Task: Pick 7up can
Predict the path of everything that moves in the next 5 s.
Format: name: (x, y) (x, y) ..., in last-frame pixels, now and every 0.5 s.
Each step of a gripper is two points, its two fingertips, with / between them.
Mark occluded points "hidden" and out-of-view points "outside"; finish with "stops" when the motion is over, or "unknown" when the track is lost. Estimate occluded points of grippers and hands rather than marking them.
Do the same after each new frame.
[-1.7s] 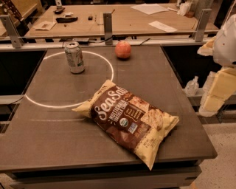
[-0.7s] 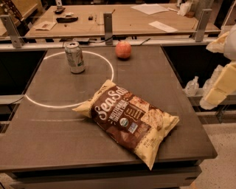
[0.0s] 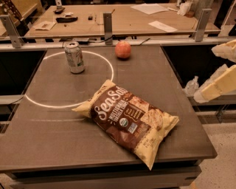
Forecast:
robot gripper: (197, 98)/(214, 50) (193, 98)/(212, 53) (189, 97)/(209, 56) (183, 95)/(206, 59) (172, 86)/(196, 58) (158, 74)/(182, 54) (149, 66)/(171, 48) (140, 64)/(162, 45) (126, 70)/(148, 49) (111, 75)/(132, 51) (97, 75)/(117, 51)

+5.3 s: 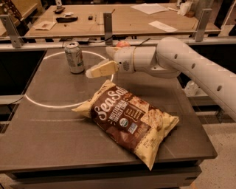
silver 7up can: (75, 58) (75, 58) (75, 58) (75, 58) (75, 58) (75, 58) (75, 58) (72, 59) (70, 59) (72, 50) (82, 40)
robot gripper: (88, 74)/(107, 50) (76, 70)/(99, 47) (68, 68)/(93, 46) (62, 69)/(87, 47) (66, 69)/(89, 48) (68, 69)/(90, 48) (62, 68)/(83, 48) (61, 64)/(77, 49) (59, 60)/(70, 49) (62, 49)/(72, 40) (73, 39)/(82, 30)

